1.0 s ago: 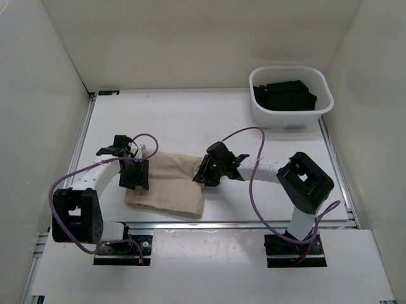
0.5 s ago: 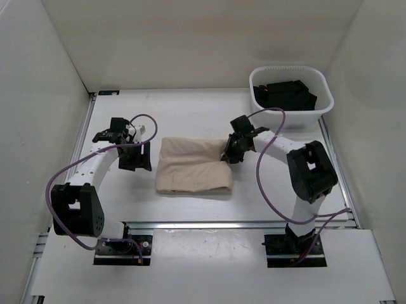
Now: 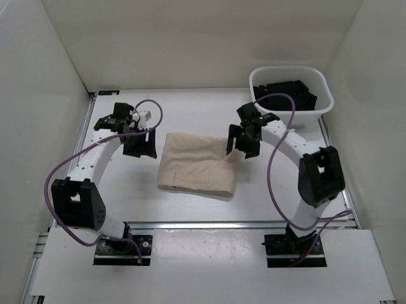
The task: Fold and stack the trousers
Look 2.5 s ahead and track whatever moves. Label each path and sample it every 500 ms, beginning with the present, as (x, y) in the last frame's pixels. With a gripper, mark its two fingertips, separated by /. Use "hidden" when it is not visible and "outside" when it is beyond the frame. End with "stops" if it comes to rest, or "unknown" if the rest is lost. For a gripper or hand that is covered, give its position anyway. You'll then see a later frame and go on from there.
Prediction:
robot's left gripper: (141, 156)/(157, 157) (166, 141)/(178, 142) (160, 147)/(172, 148) (151, 130)/(169, 132) (87, 126)/(112, 124) (81, 169)/(106, 165)
robot's right gripper: (228, 153)/(245, 157) (225, 177)/(225, 177) (228, 178)/(228, 178) (222, 157)/(241, 163) (277, 137)/(302, 145) (287, 151)/(314, 159)

